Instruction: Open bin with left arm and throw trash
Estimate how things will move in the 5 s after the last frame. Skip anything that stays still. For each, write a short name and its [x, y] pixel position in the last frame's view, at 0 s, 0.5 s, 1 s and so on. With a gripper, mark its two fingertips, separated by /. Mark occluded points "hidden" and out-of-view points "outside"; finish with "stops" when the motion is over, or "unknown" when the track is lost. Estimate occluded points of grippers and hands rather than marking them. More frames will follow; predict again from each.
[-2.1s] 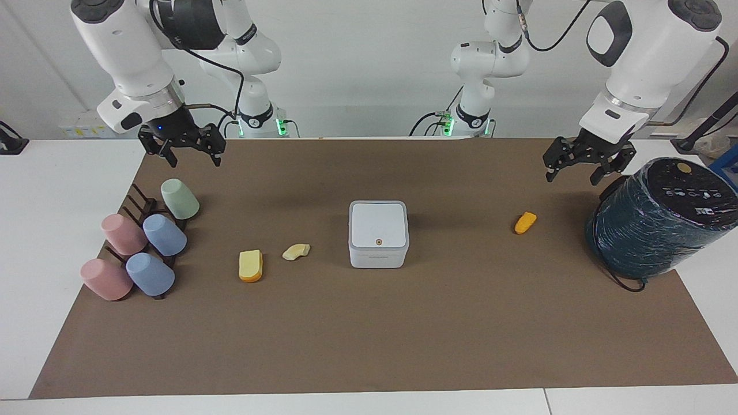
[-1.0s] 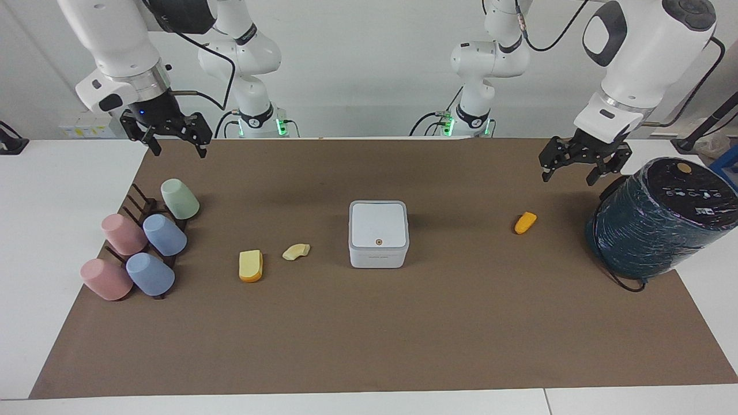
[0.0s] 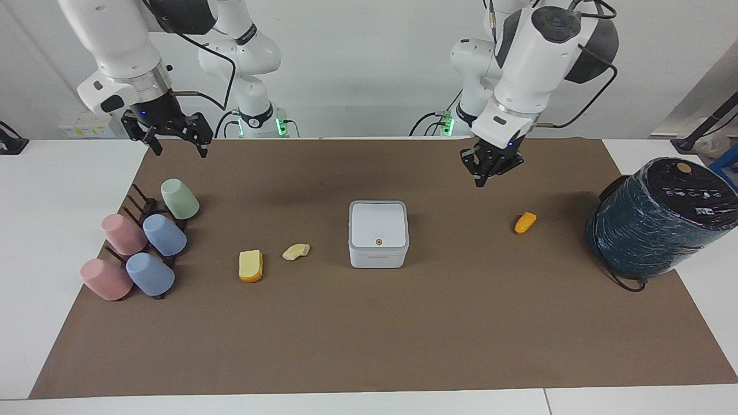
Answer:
robot's left gripper: [479, 185]/[480, 185] [412, 206]/[412, 206] [398, 223]/[398, 223] [384, 235]/[384, 235] [381, 235]/[381, 235] [438, 221]/[439, 221] [515, 235]/[518, 236] [531, 229]/[553, 241] [526, 217]/[553, 240] [522, 216]/[544, 238] [522, 216]/[542, 236]
robot's right gripper: [161, 152]/[203, 154] [164, 152]/[206, 154] [158, 150]/[200, 153] [159, 154]/[201, 158] [167, 156]/[208, 160] [175, 171]/[215, 175] [187, 207]/[225, 209] [204, 245]/[241, 243] [228, 267]/[262, 263] [240, 273]/[260, 271] [247, 272]/[251, 272]

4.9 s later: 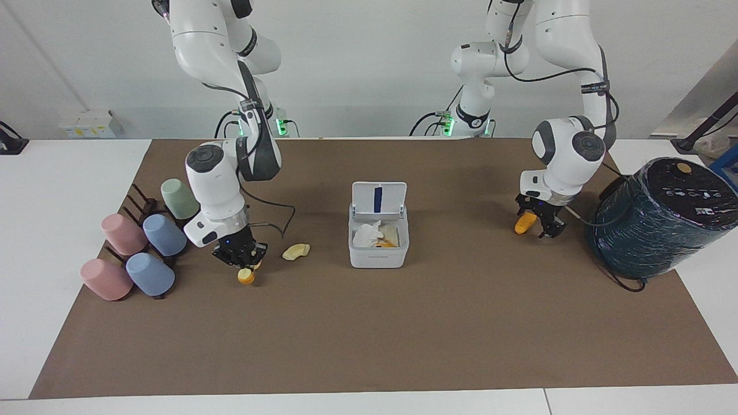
yellow sponge chunk: [247, 271] [302, 256] [336, 244] [372, 224] [379, 223] stops
pale yellow scrap: [296, 251] [296, 251] [296, 251] [296, 251] [296, 251] [296, 251] [296, 251] [296, 252] [293, 253] [292, 250] [304, 237]
orange scrap: [525, 222] [527, 225] [535, 226] [536, 210] [503, 205] [465, 205] [424, 208] [397, 213] [374, 227] [368, 241] [371, 244]
robot's left gripper: [522, 216]/[543, 236] [526, 223]/[534, 232] [546, 220]/[555, 229] [531, 206]/[543, 213] [490, 204]/[504, 209] [463, 201]/[476, 205] [410, 209]/[424, 210] [372, 219]/[385, 220] [368, 223]/[381, 224] [367, 219]/[395, 220] [444, 207]/[473, 206]
robot's right gripper: [247, 273]/[250, 272] [297, 259]/[302, 259] [354, 239]/[358, 239] [365, 223]/[379, 224] [355, 218]/[388, 221] [332, 229]/[365, 234] [281, 245]/[313, 252] [269, 248]/[298, 254] [281, 254]/[296, 257] [284, 258]/[287, 258] [307, 236]/[309, 236]

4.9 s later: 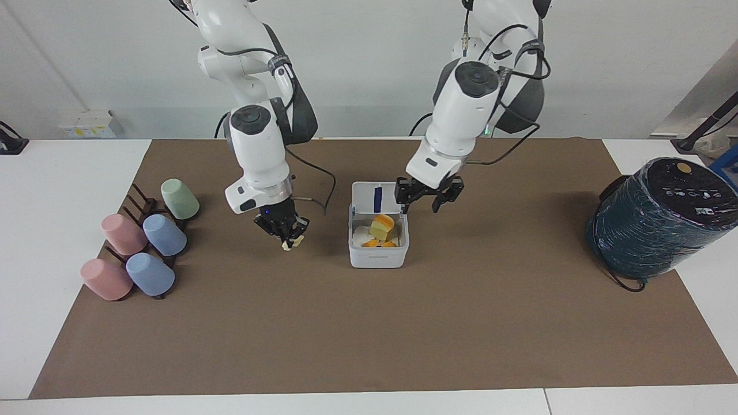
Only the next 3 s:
pale yellow scrap: [292, 242] [336, 226] [363, 231] stops
robot's left gripper: [416, 209]/[445, 208] [510, 196]/[541, 197] [551, 161]/[584, 163] [545, 164]/[587, 168] [540, 169]/[582, 173] [545, 167]/[585, 171] [556, 165]/[596, 167]
robot's right gripper: [291, 242]/[294, 242] [347, 229]/[349, 229] [360, 224]/[377, 226] [333, 224]/[365, 230] [247, 210]/[284, 214] [182, 185]/[223, 188] [168, 169]/[211, 171]

